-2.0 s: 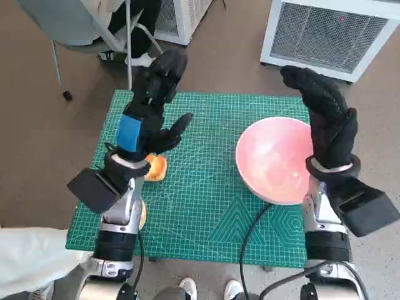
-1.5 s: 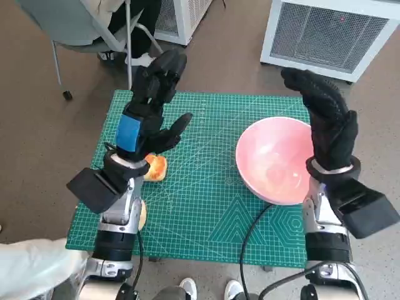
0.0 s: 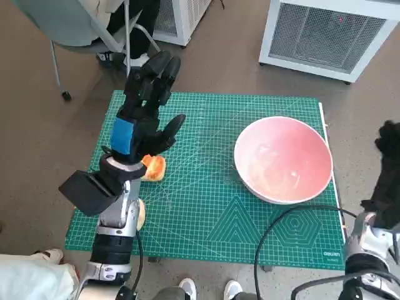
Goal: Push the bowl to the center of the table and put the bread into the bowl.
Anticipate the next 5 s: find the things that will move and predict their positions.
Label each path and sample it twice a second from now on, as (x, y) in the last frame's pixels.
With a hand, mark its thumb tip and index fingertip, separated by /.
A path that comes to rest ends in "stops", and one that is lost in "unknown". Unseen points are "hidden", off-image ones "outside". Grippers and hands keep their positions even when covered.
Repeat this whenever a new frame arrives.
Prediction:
pink bowl: (284, 161) (280, 158) (276, 155) (262, 152) (242, 150) (238, 150) stops
left robot hand: (184, 116)/(177, 59) (181, 117)/(174, 60) (178, 118)/(171, 61) (169, 120)/(162, 62) (162, 123)/(155, 66) (160, 123)/(150, 67) (152, 127)/(141, 70) (148, 140)/(146, 88) (143, 153)/(151, 106) (139, 164)/(154, 122) (140, 166)/(154, 127)
right robot hand: (399, 137)/(388, 123) (376, 135)/(357, 124) (352, 132)/(327, 125) (334, 124)/(308, 118) (312, 114)/(287, 111) (305, 111)/(281, 109) (326, 97)/(299, 90) (337, 102)/(294, 81) (349, 108)/(288, 72) (358, 112)/(284, 65) (358, 113)/(285, 67)

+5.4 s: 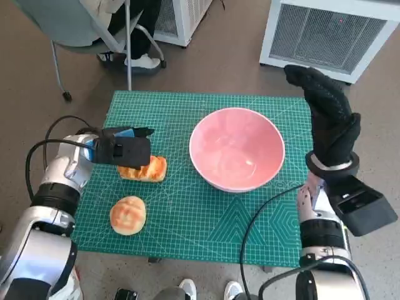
oblong bread loaf: (143, 167) (143, 167) (143, 167) (143, 167) (143, 167) (143, 170) (144, 174) (148, 175) (153, 171) (158, 168) (173, 109)
left robot hand: (140, 167)/(153, 131) (142, 166)/(157, 134) (141, 170)/(158, 148) (141, 171)/(157, 150) (141, 169)/(156, 150) (142, 174)/(156, 151) (141, 184)/(156, 154) (143, 187)/(160, 156) (146, 183)/(165, 157) (149, 179)/(171, 157) (161, 124)/(188, 95)
right robot hand: (358, 114)/(286, 68) (356, 111)/(286, 66) (353, 112)/(284, 67) (351, 112)/(283, 69) (351, 112)/(283, 69) (351, 113)/(284, 71) (349, 114)/(282, 72) (347, 114)/(281, 72) stops

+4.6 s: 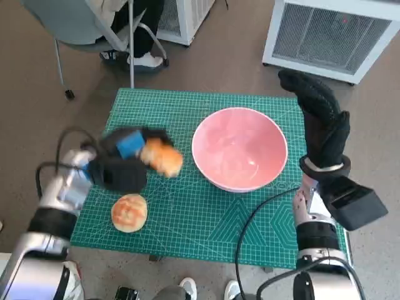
oblong bread loaf: (160, 156) (180, 108) (212, 104) (227, 125) (225, 146) (225, 144) (221, 150) (233, 142) stops
round bread bun: (128, 215) (128, 215) (128, 215) (128, 215) (128, 215) (128, 215) (128, 215) (128, 215) (128, 215) (129, 211) (130, 205)
left robot hand: (148, 167)/(173, 144) (169, 122)/(195, 93) (203, 116)/(227, 89) (214, 132)/(241, 111) (210, 145)/(241, 115) (189, 154)/(227, 98) (148, 176)/(186, 114) (115, 222)/(152, 162) (113, 242)/(147, 183) (119, 239)/(148, 188) (125, 227)/(149, 186)
right robot hand: (346, 112)/(281, 73) (346, 113)/(280, 74) (348, 119)/(282, 79) (353, 125)/(287, 81) (355, 129)/(291, 84) (350, 127)/(288, 83) (349, 127)/(285, 84) (345, 127)/(281, 88) (345, 125)/(279, 87) stops

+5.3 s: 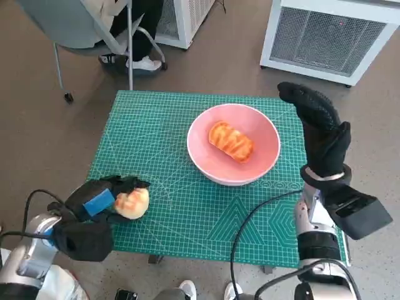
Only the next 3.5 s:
round bread bun: (131, 201) (138, 149) (196, 97) (222, 113) (223, 148) (226, 163) stops
left robot hand: (129, 219)/(149, 184) (128, 171)/(158, 127) (186, 121)/(224, 76) (211, 132)/(249, 96) (216, 142)/(257, 96) (217, 130)/(242, 64) (206, 112)/(213, 41) (191, 95)/(182, 21)
right robot hand: (348, 123)/(280, 85) (348, 119)/(280, 81) (342, 116)/(275, 80) (349, 118)/(282, 81) (366, 121)/(298, 79) (373, 120)/(304, 75) (383, 109)/(306, 59) (394, 94)/(308, 40)

